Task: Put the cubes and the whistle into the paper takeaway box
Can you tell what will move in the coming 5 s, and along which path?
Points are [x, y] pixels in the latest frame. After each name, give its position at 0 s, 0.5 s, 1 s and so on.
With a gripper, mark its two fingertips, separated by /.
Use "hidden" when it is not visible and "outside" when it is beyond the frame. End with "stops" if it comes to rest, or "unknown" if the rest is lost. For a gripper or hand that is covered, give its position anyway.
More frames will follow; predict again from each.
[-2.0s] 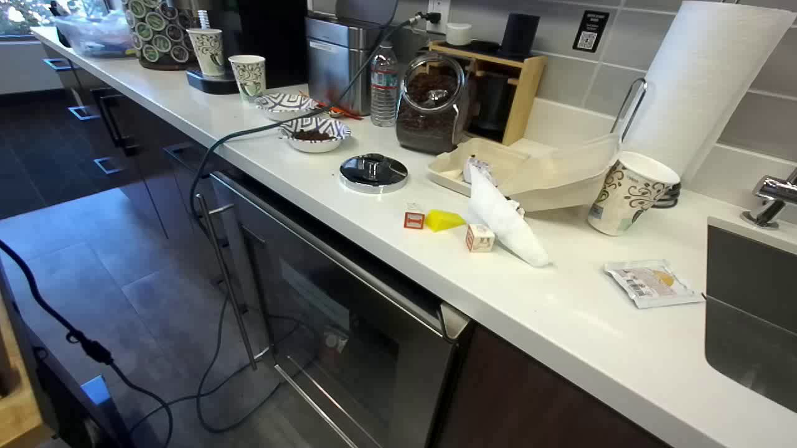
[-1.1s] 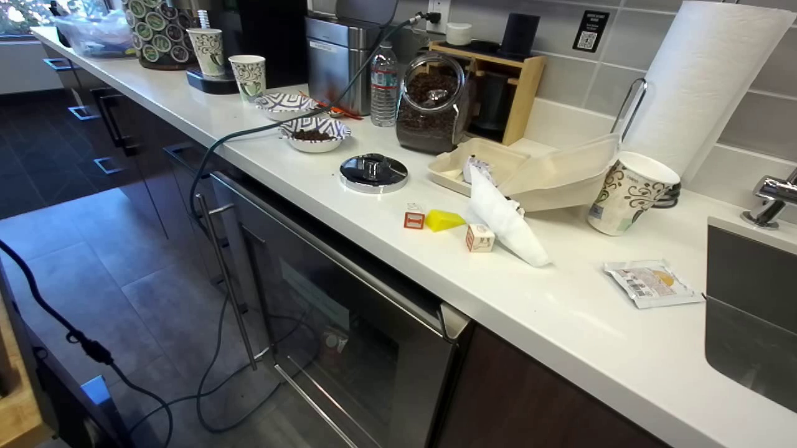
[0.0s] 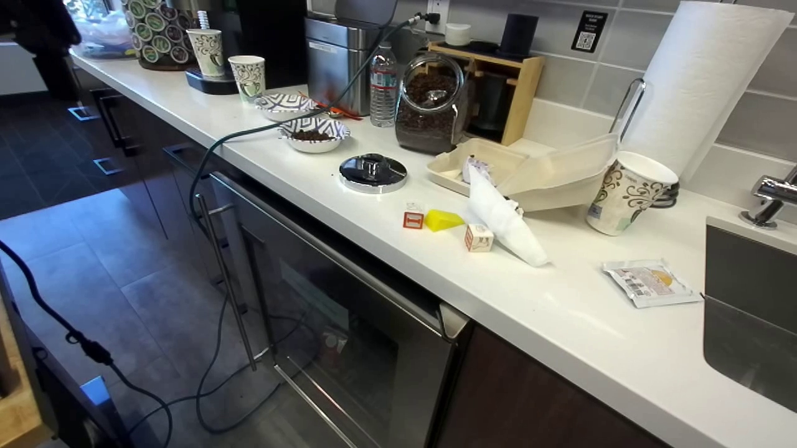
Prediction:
gripper: outside/[64, 105] outside/[78, 92] [122, 89]/[204, 67] [304, 115]/[345, 96] [362, 117]/[386, 94] [408, 161]/[405, 136] [403, 193]/[399, 164] [397, 209]/[398, 178] [394, 224]/[401, 194] [409, 227]/[413, 211] [425, 215]/[427, 205]

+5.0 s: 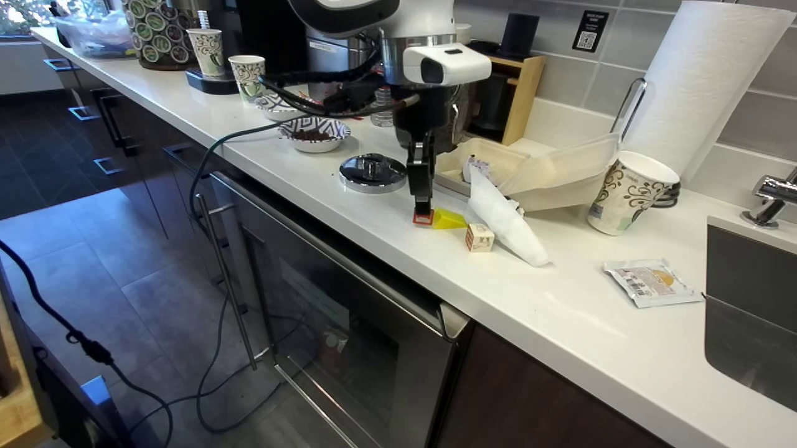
small cube with red face: [423, 214] [483, 139] [503, 131] hidden hidden hidden hidden hidden hidden hidden hidden
gripper: [425, 215]/[427, 205] [489, 135]/[485, 128] [507, 133]/[501, 123] [497, 150]/[484, 130] [501, 134]/[469, 107] [491, 123]/[455, 100] [494, 126]/[457, 104] [490, 198]/[456, 169] [462, 199]/[436, 166] [447, 226]/[426, 197] [450, 240]/[434, 213]

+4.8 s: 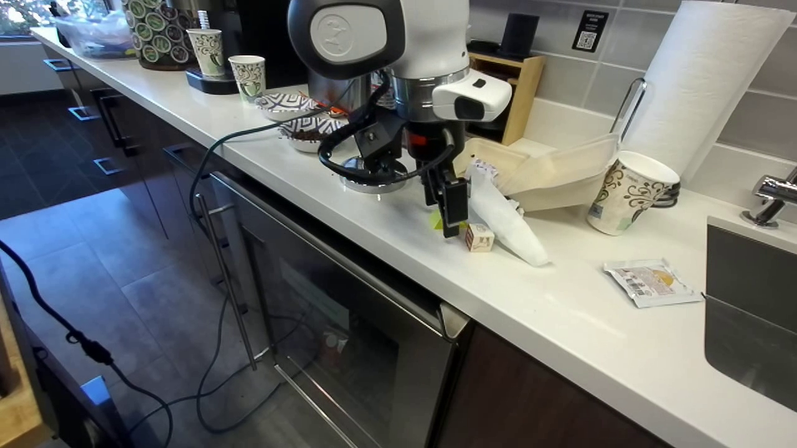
yellow whistle: [447, 219] [448, 206] [449, 193] [450, 176] [450, 152] [464, 162] [465, 175] [464, 177] hidden hidden hidden
gripper: [452, 235]/[434, 207] [449, 237]/[438, 218] [449, 221]/[442, 210] [442, 177]/[431, 168] [441, 156]/[429, 150] [471, 162]/[458, 158] [484, 143]/[451, 132] [561, 163]/[510, 153] [478, 239]/[447, 209] [470, 248]/[448, 209] [477, 251]/[458, 217]

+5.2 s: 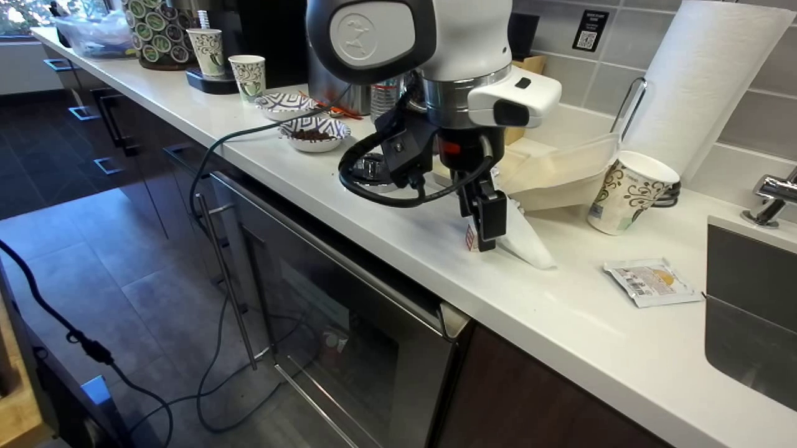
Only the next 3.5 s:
wooden cube with red markings: [479, 238] [487, 238] [513, 223] [486, 164] [442, 157] [451, 160] [460, 164] [464, 165]
white paper napkin: [512, 228] [519, 237] [524, 250] [525, 265] stops
gripper: [488, 250]/[469, 219] [486, 250]/[478, 237] [537, 237]/[521, 226] [491, 166]/[476, 159] [449, 162]/[437, 156] [476, 152]/[460, 147] [501, 136]/[459, 122] [469, 111]/[411, 92]

